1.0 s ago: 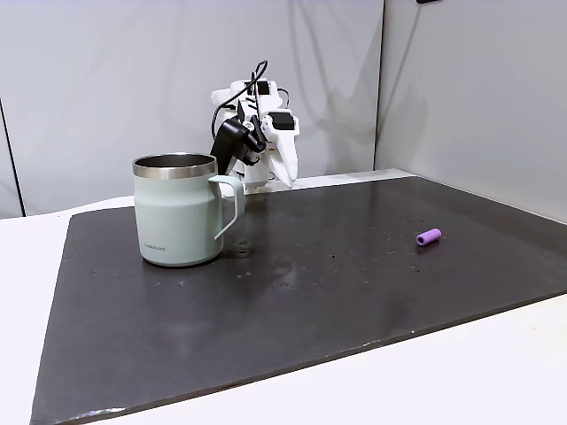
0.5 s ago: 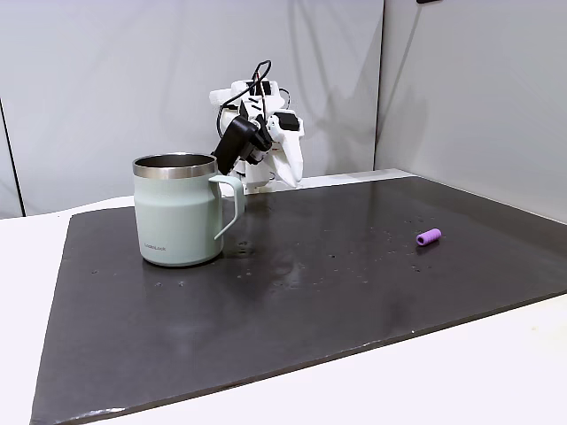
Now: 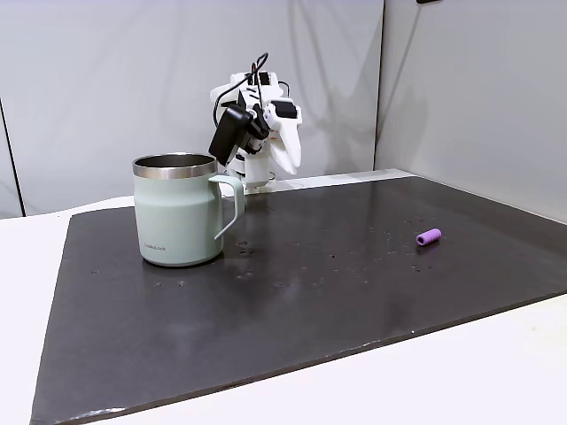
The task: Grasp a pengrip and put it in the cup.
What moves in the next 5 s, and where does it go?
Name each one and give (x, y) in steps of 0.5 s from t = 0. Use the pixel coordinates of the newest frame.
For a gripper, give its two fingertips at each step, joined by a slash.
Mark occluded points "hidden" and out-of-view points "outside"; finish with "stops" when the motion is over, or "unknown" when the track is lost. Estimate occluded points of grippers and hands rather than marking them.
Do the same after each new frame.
purple pen grip: (429, 237) (429, 237) (429, 237) (429, 237) (429, 237) (429, 237) (429, 237) (422, 235) (418, 233) (422, 197) (355, 130)
white robot gripper: (294, 174)/(298, 167) (295, 131)/(299, 125) (314, 167)/(319, 163) (357, 199)/(364, 198) (392, 233)/(404, 232) (410, 238)/(439, 236) (400, 238)/(441, 239) (402, 237)/(429, 239) (403, 237)/(419, 238) (408, 202)/(424, 202) (341, 136)/(354, 134)

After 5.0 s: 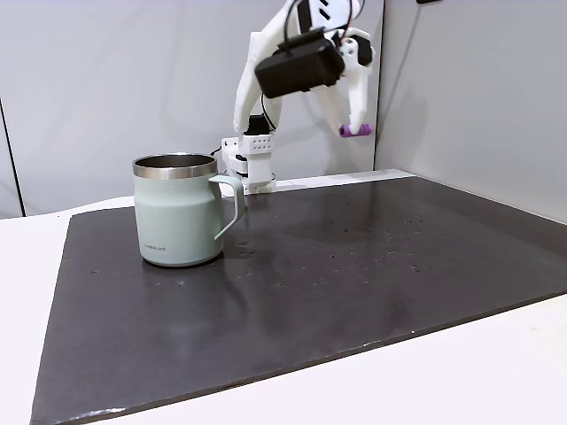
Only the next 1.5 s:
white robot gripper: (341, 136)/(354, 134) (279, 136)/(302, 129) (218, 135)/(249, 124) (168, 135)/(207, 120)

